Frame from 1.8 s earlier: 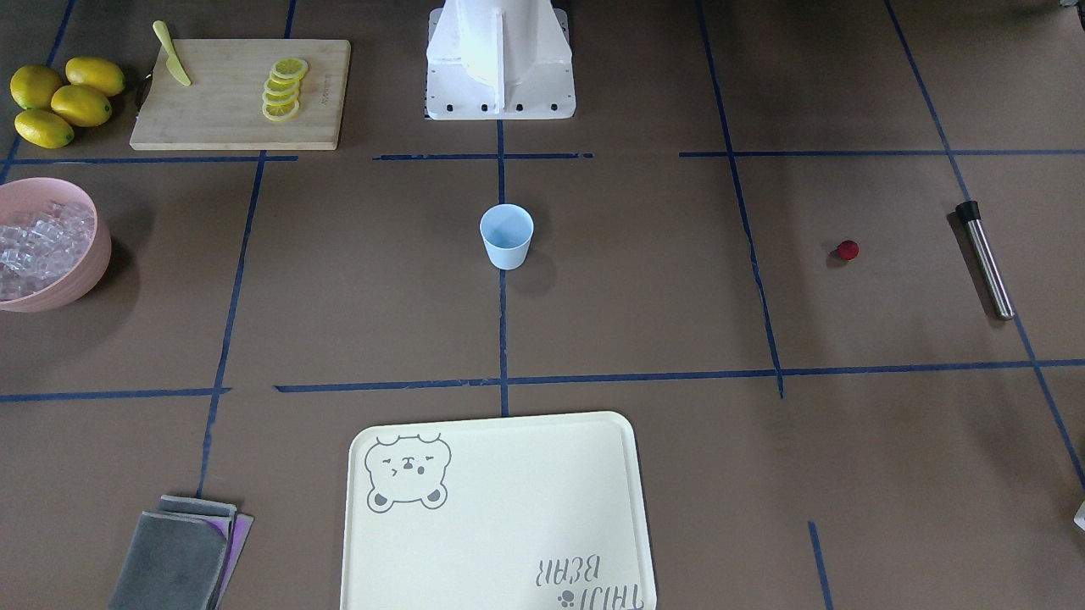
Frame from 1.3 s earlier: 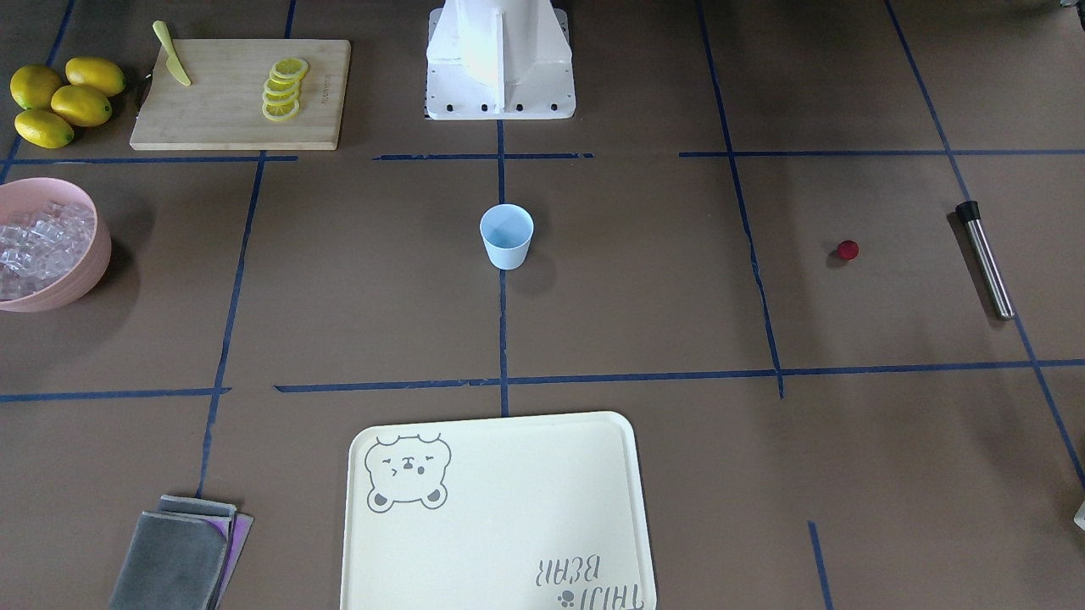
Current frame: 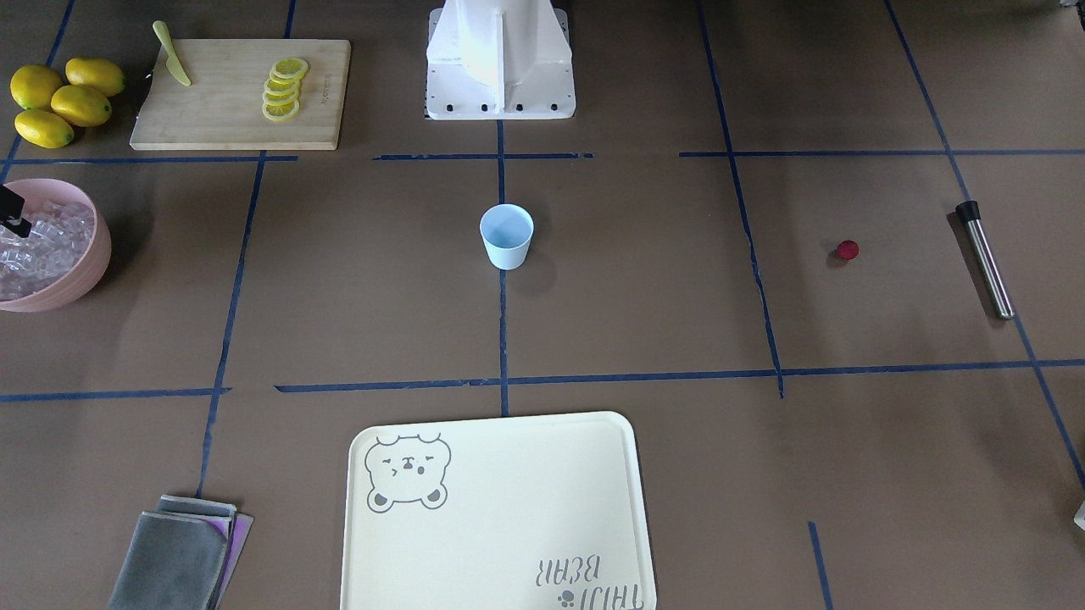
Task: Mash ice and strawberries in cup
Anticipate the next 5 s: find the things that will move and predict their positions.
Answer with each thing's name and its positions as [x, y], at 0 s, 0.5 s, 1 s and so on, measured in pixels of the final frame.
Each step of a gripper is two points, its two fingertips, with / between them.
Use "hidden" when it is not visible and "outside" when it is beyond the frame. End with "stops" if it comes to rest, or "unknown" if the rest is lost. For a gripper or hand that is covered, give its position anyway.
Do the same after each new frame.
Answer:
robot's right gripper: [28, 233]/outside [37, 254]/outside [47, 257]/outside [54, 257]/[6, 260] [37, 262]/[20, 263] [17, 269]/[1, 270] [164, 262]/[149, 263] [408, 242]/[394, 242] [505, 236]/[492, 235] [514, 229]/[500, 228] [516, 228]/[493, 226]

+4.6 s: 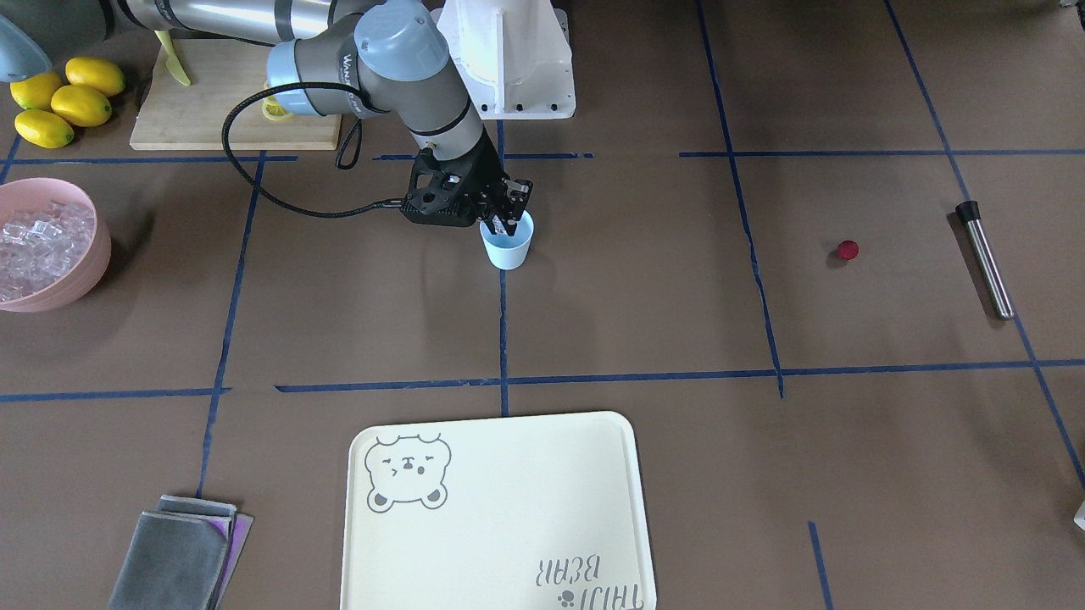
robot's right gripper: [513, 229]/[499, 228] [521, 226]/[488, 224] [506, 204]/[451, 202] [426, 221]/[371, 215] [222, 234]/[166, 227] [93, 230]/[41, 210] [69, 238]/[21, 213] [65, 239]/[21, 215] [65, 239]/[25, 217] [69, 237]/[33, 217] [66, 235]/[45, 223]

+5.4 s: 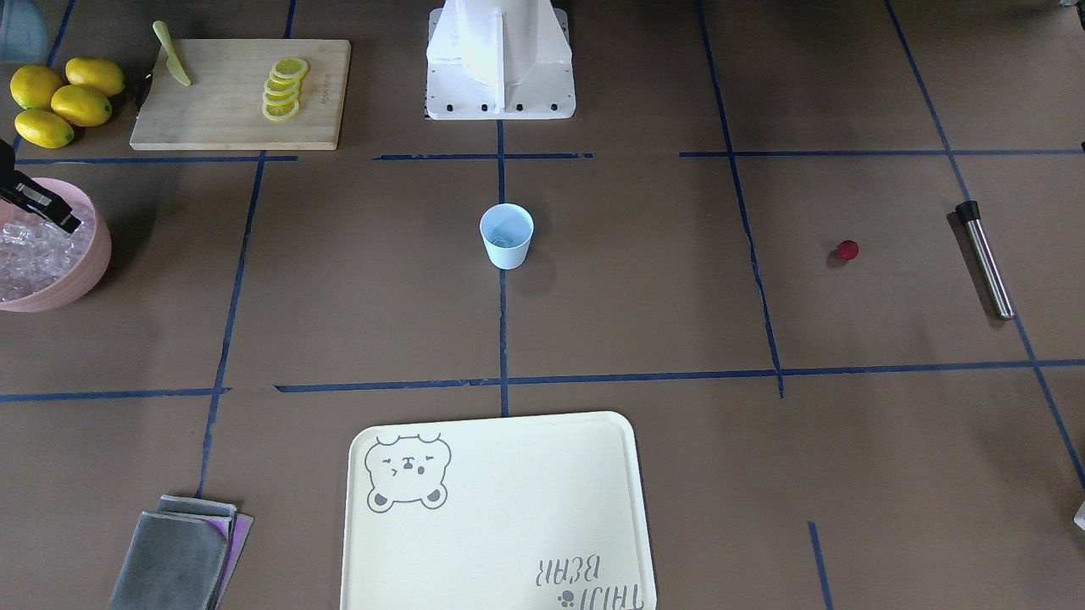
clear ice cube: [71, 227] [222, 233] [362, 227] [500, 219] hidden hidden hidden hidden hidden hidden hidden
robot's right gripper: [76, 229]/[63, 222] [227, 235]/[215, 228] [428, 218]/[414, 213] [517, 216]/[503, 212] [523, 213]/[503, 207] [493, 212]/[443, 193] [317, 220]/[267, 200] [139, 221]/[79, 210] [51, 230]/outside [39, 245]/outside [45, 239]/outside

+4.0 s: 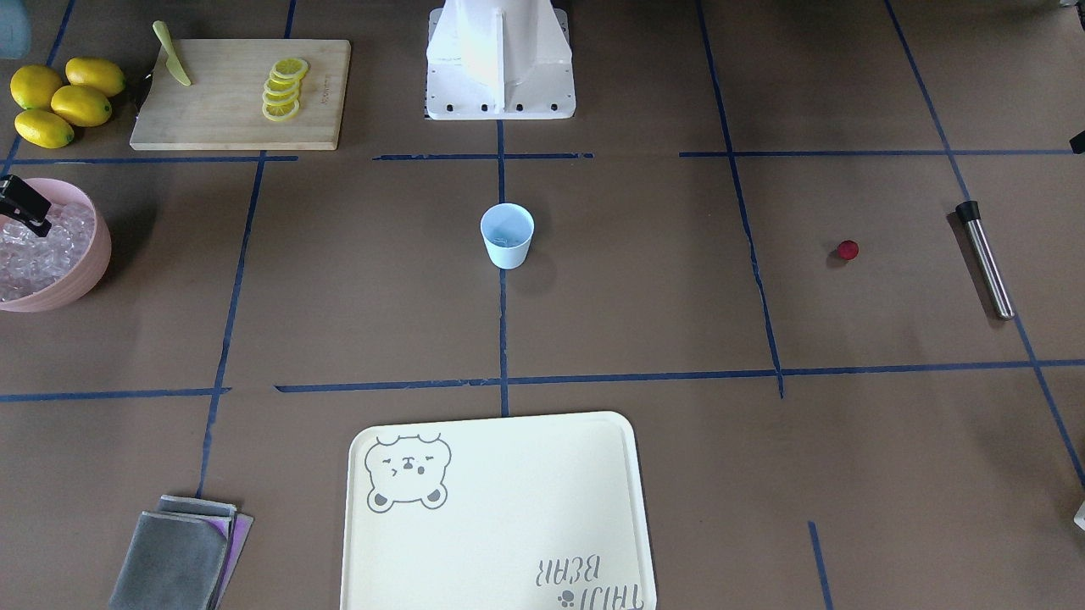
clear ice cube: [34, 232] [34, 232] [34, 232] [34, 232] [22, 228] [55, 224] [213, 219] [372, 215] [435, 219] [469, 227] [502, 235]
robot's right gripper: [48, 231]/outside [39, 246]/outside [46, 238]/outside [46, 233]/outside [34, 236]/[13, 236] [27, 222]/[7, 224] [155, 233]/[140, 232] [375, 214]/[361, 211] [483, 211]/[469, 209] [501, 212]/[487, 210] [517, 216]/[488, 213]

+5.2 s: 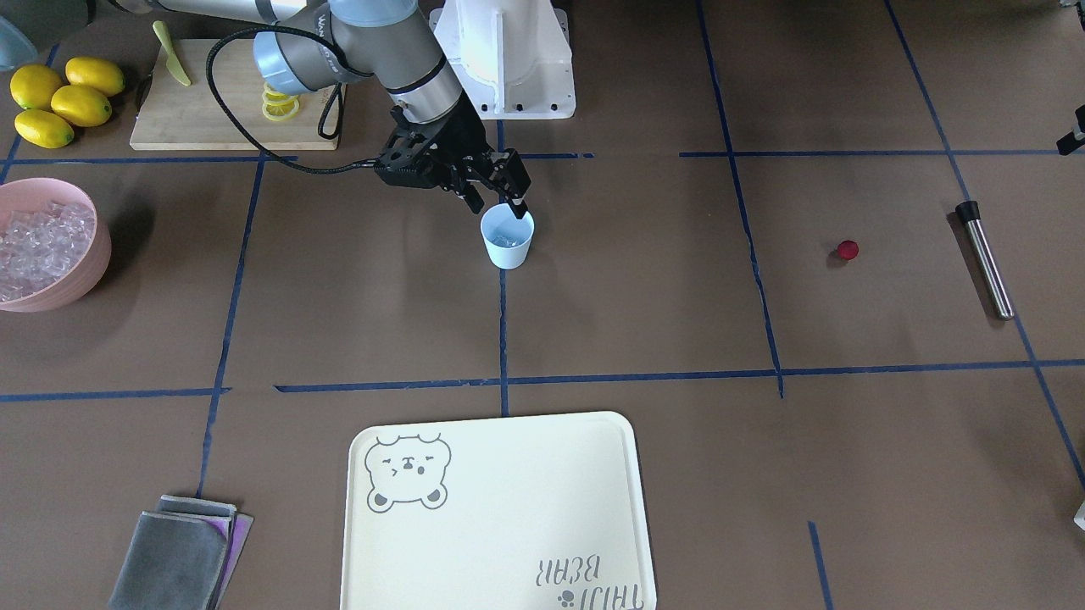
red strawberry: [848, 251] [848, 251] [848, 251] [848, 251] [848, 251] hidden hidden hidden hidden [807, 254] [671, 236]
robot's left gripper: outside/[1062, 150] outside/[1023, 175] [1012, 212]/[949, 195] [902, 230]/[845, 215] [891, 251]/[835, 243] [882, 267]/[827, 260] [880, 266]/[826, 259] [879, 265]/[830, 258] [853, 257]/[833, 254] [832, 256]/[814, 253] [663, 247]/[644, 243]
robot's right gripper: [520, 213]/[484, 208] [409, 203]/[364, 194] [141, 217]/[98, 206] outside outside outside outside stops

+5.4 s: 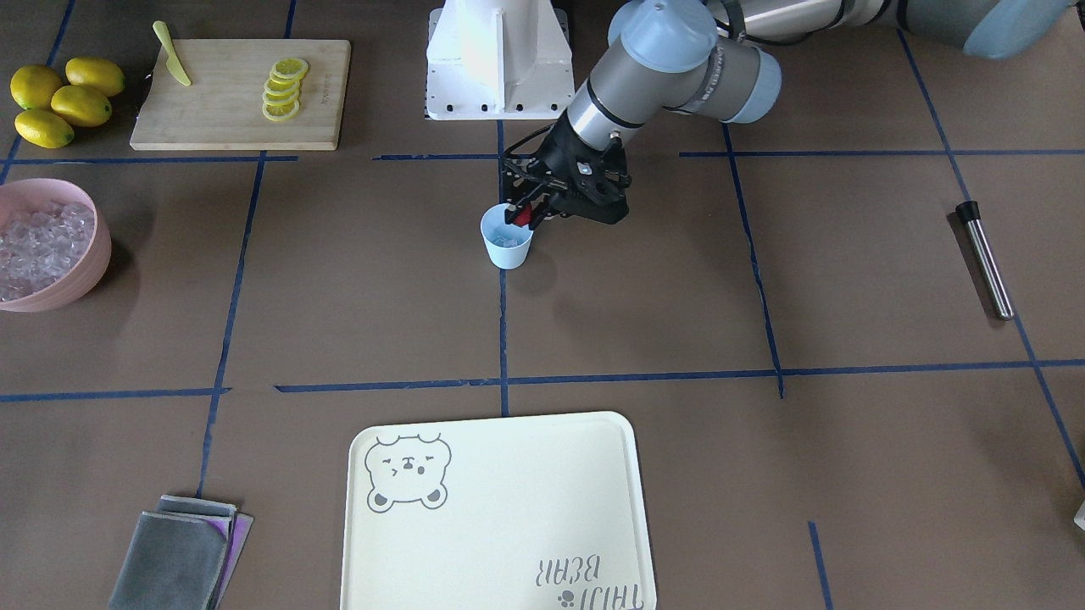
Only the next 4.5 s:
red strawberry: [524, 217] [513, 228] [503, 238] stops
robot's left gripper: [530, 226]/[510, 221] [497, 234]/[478, 229] [509, 235]/[490, 230] [530, 232]/[475, 218] [639, 264]/[584, 250] [886, 299]/[832, 288] [1026, 304]/[968, 302] [1058, 309]/[998, 308] stops

